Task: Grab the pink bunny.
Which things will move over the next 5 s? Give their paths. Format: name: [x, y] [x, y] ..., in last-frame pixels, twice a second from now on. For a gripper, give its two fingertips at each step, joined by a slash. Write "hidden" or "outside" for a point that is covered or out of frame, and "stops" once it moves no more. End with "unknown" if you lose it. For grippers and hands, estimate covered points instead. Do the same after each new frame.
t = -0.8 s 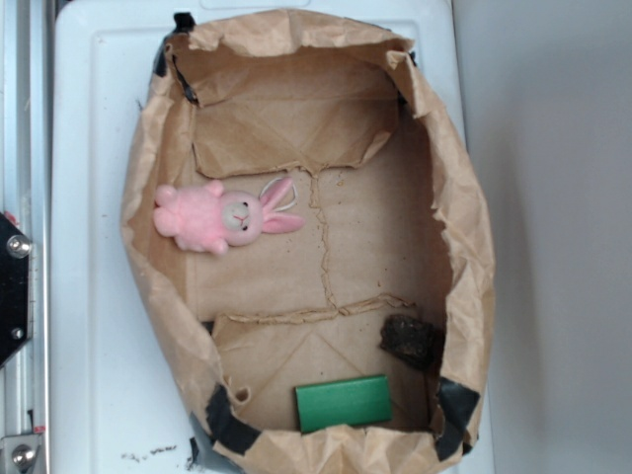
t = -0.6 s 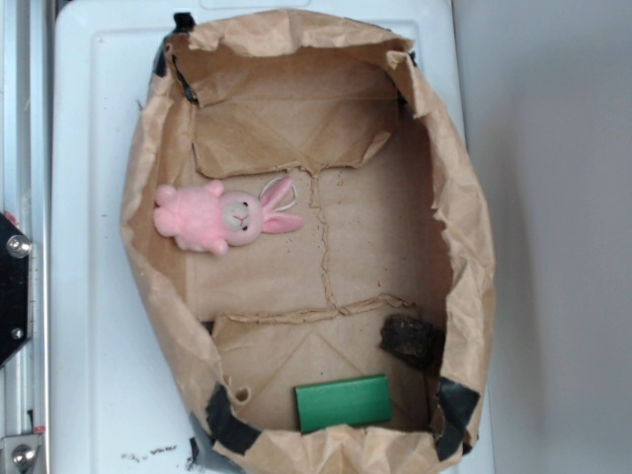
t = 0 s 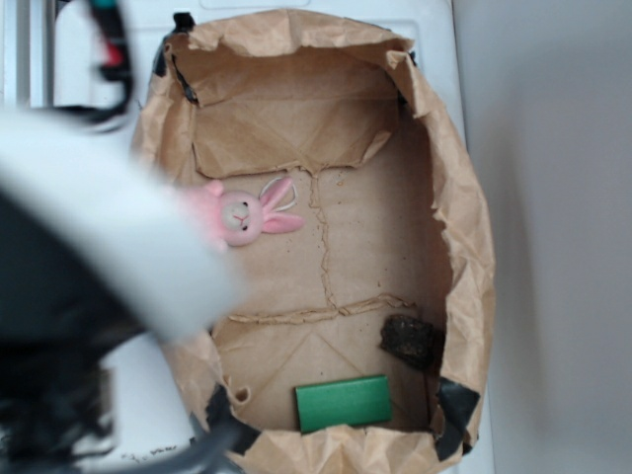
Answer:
pink plush bunny: [222, 216] [222, 216] [222, 216] [222, 216] [222, 216] [221, 224] [220, 226] [207, 226] [197, 197] [250, 169] [300, 190]
black robot gripper: outside [238, 297]/[251, 154] [265, 274]/[274, 158] [247, 276]/[253, 168] [223, 276]/[225, 182] [225, 268]/[223, 193] [223, 259]/[221, 203] [207, 256]/[201, 206] [196, 230]/[184, 174] [258, 206]/[235, 143] [308, 229]/[292, 163]

